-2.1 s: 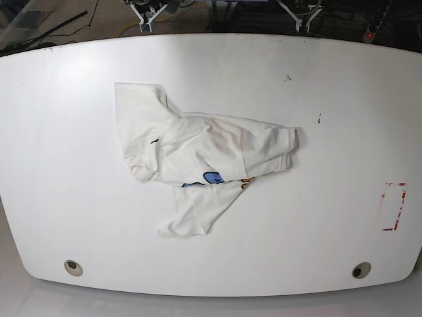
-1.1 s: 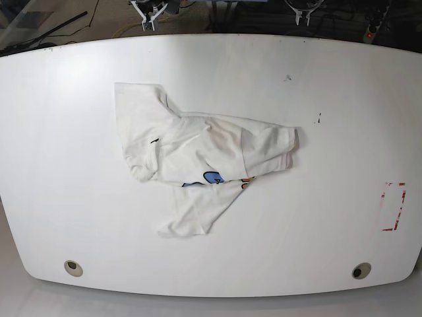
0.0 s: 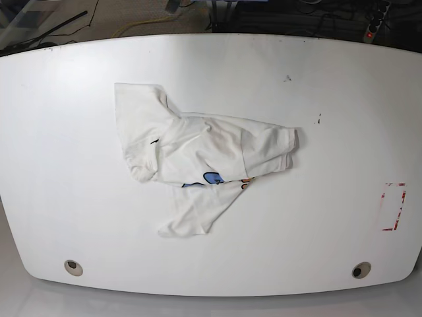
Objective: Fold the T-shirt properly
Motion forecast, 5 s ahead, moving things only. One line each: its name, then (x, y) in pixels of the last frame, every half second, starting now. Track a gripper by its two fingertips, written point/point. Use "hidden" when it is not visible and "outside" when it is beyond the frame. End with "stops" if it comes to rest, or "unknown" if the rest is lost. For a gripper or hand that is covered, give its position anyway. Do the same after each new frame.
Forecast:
white printed T-shirt: (196, 153) (196, 153) (196, 153) (196, 153) (196, 153) (197, 154) (200, 156) (201, 158) (196, 160) (190, 167) (201, 215)
robot's left gripper: outside (348, 17)/(318, 8) (354, 42)/(320, 34) (357, 56)/(316, 50) (364, 77)/(323, 73) (369, 87)/(329, 85) (369, 85)/(329, 84) (369, 85)/(329, 84) (365, 99)/(325, 97) (328, 121)/(287, 115) (297, 129)/(257, 119)
robot's right gripper: outside (150, 2)/(134, 5) (151, 53)/(135, 57) (163, 104)/(136, 110) (161, 131)/(139, 131) (177, 133)/(156, 132) (190, 142)/(172, 140) (192, 145)/(189, 145) (176, 177)/(175, 177) (160, 255)/(158, 255) outside

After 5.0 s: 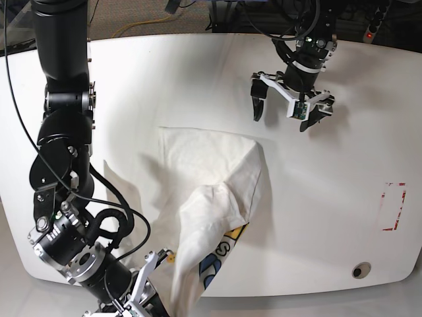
white printed T-shirt: (201, 215) (200, 220) (197, 223) (196, 232) (212, 254) (224, 238) (229, 194) (222, 155) (215, 147) stops
robot's left gripper: (301, 129)/(260, 119) (264, 152)/(226, 144) (237, 163)/(219, 159) (250, 177)/(248, 177) (333, 219)/(331, 219) (375, 233)/(373, 233) (337, 159)/(335, 158) (342, 112)/(318, 99) (363, 104)/(331, 90) (380, 121)/(344, 108) (373, 139)/(339, 130)
robot's right gripper: outside outside outside outside outside outside (99, 251)/(97, 251) (97, 160)/(96, 160) (87, 125)/(82, 126) (101, 120)/(83, 121) (103, 119)/(85, 120)

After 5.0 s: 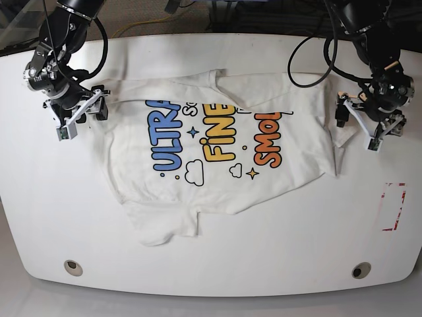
white printed T-shirt: (214, 145) (212, 146) (211, 147) (214, 144) (219, 143) (225, 136) (229, 136) (222, 155) (227, 203) (241, 276) (231, 239)
robot's left gripper: (373, 139)/(339, 130) (349, 140)/(321, 130) (337, 135)/(335, 134) (354, 125)/(352, 124) (365, 121)/(363, 120) (395, 115)/(392, 115) (399, 110)/(397, 110) (376, 163)/(374, 163) (391, 243)/(388, 242) outside (410, 261)/(407, 260)
robot's right gripper: (103, 119)/(85, 120) (88, 117)/(71, 115) (96, 105)/(78, 98) (109, 89)/(93, 81) (113, 96)/(112, 96) (102, 98)/(102, 97) (99, 101)/(99, 101) (104, 157)/(103, 157) (91, 241)/(90, 242) outside (73, 258)/(72, 259)

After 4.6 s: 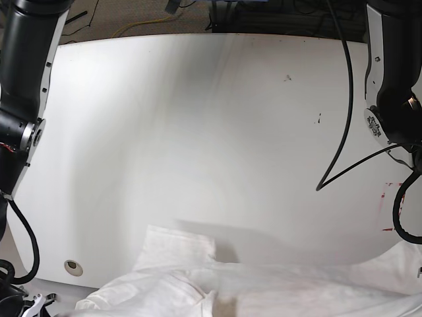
white printed T-shirt: (244, 291) (227, 225) (229, 169) (236, 141) (236, 133) (235, 130) (235, 130) (235, 130) (235, 130) (233, 129) (231, 128)
robot's left gripper: outside (397, 241)/(395, 240) (368, 137)/(366, 136) (381, 101)/(376, 99) (389, 90)/(386, 90) (392, 89)/(366, 81) (391, 87)/(366, 81) (391, 91)/(366, 86) (389, 96)/(366, 91) (387, 96)/(366, 91) (384, 100)/(363, 94)
robot's right gripper: outside (73, 233)/(73, 233) (87, 149)/(86, 149) (95, 116)/(94, 117) (98, 91)/(98, 91) (98, 105)/(97, 105) (102, 107)/(86, 108) (94, 82)/(79, 81) (109, 69)/(96, 65) (116, 65)/(115, 65) (116, 62)/(114, 62)

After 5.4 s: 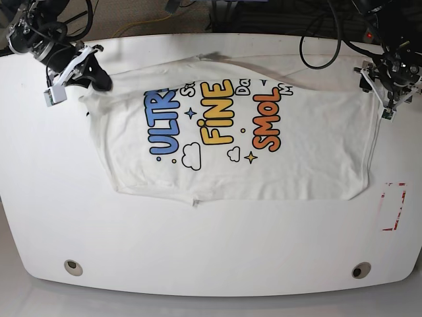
white printed T-shirt: (231, 129) (232, 132) (233, 137) (233, 137) (233, 137) (233, 137) (232, 134) (227, 128) (225, 125) stops
robot's left gripper: (389, 100)/(368, 94) (385, 102)/(365, 95) (385, 102)/(365, 95) (382, 103)/(362, 96) (379, 105)/(359, 98) (379, 105)/(359, 97) (379, 105)/(359, 97) (379, 105)/(359, 97) (382, 105)/(362, 97) stops
robot's right gripper: (106, 90)/(104, 90) (103, 123)/(101, 123) (105, 133)/(90, 134) (101, 96)/(82, 97) (126, 108)/(107, 112) (131, 105)/(115, 107) (128, 97)/(128, 98) (124, 86)/(123, 86) (101, 82)/(100, 83) (112, 115)/(107, 117) (91, 83)/(71, 86)

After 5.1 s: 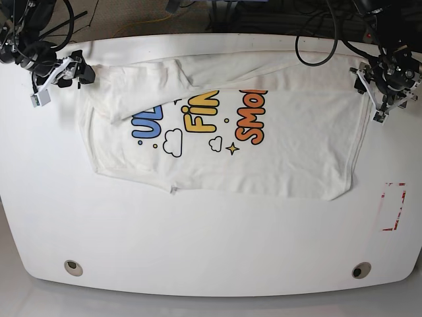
white printed T-shirt: (223, 124) (221, 125) (219, 125) (222, 118) (223, 114) stops
robot's left gripper: (383, 104)/(363, 96) (381, 101)/(361, 94) (381, 96)/(362, 90) (393, 87)/(366, 79) (399, 110)/(371, 102) (384, 110)/(355, 100) (377, 111)/(349, 100) (378, 111)/(349, 100) (377, 110)/(349, 98) (377, 109)/(349, 97) (361, 111)/(333, 97)
robot's right gripper: (91, 83)/(71, 86) (93, 89)/(85, 89) (79, 99)/(76, 100) (89, 80)/(70, 86) (110, 80)/(90, 85) (122, 83)/(103, 86) (133, 79)/(114, 83) (132, 87)/(131, 87) (126, 112)/(126, 113) (111, 106)/(100, 109) (85, 130)/(64, 132)

